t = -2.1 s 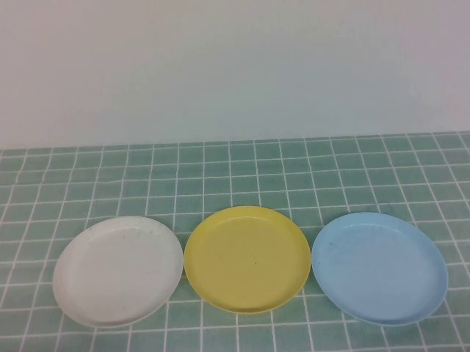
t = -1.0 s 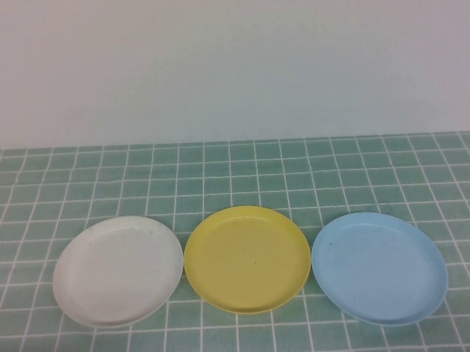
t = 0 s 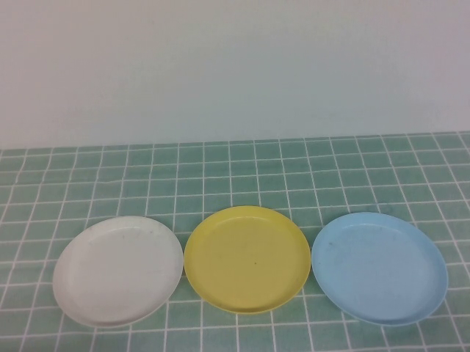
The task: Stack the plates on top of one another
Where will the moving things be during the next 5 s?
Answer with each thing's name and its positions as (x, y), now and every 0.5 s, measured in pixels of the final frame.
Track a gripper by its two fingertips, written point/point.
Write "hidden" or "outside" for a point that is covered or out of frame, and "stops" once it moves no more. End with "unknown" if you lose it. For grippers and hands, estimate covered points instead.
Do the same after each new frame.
robot's left gripper: outside outside outside outside outside outside (38, 244)/(38, 244) (38, 251)/(64, 250) (41, 274)/(63, 271) (47, 284)/(68, 281) (58, 285)/(58, 285)

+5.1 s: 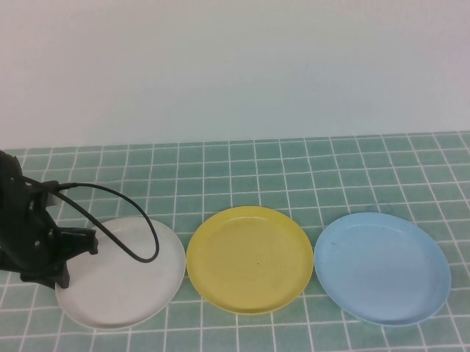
white plate: (120, 273) (120, 248) (173, 200) (244, 240) (248, 265) stops
blue plate: (383, 269) (383, 269) (383, 269) (383, 269) (383, 269) (383, 269) (383, 269) (383, 270) (383, 271) (370, 250) (296, 193)
robot's left gripper: (57, 285)/(57, 285) (37, 240)/(37, 240) (128, 189)/(129, 189) (187, 221)/(187, 221) (183, 233)/(194, 236) (187, 203)/(187, 203) (151, 171)/(151, 171) (133, 187)/(133, 187) (131, 188)/(131, 188) (114, 193)/(114, 193) (88, 215)/(88, 215)
robot's right gripper: outside outside outside outside outside outside (444, 248)/(467, 245) (442, 273)/(460, 271) (440, 278)/(444, 278) (438, 231)/(439, 231) (333, 164)/(334, 164)

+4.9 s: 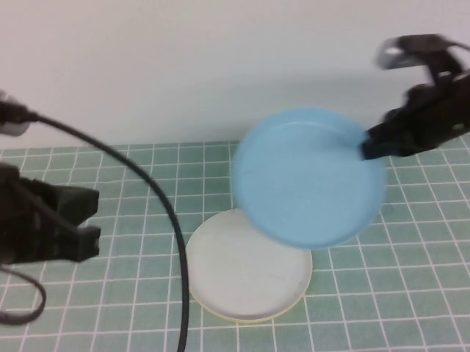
blue plate: (309, 177) (245, 256) (247, 255) (250, 259) stops
robot's left gripper: (92, 201)/(92, 201) (78, 229)/(78, 229) (75, 223)/(75, 223) (74, 217)/(74, 217) (25, 214)/(25, 214) (11, 286)/(12, 286) (14, 305)/(14, 305) outside outside outside outside
robot's right gripper: (373, 152)/(374, 151) (292, 223)/(293, 222) (287, 223)/(288, 223) (296, 232)/(302, 228) (290, 204)/(302, 198) (324, 155)/(324, 155) (405, 259)/(405, 259) (420, 256)/(421, 256) (428, 245)/(428, 245) outside outside

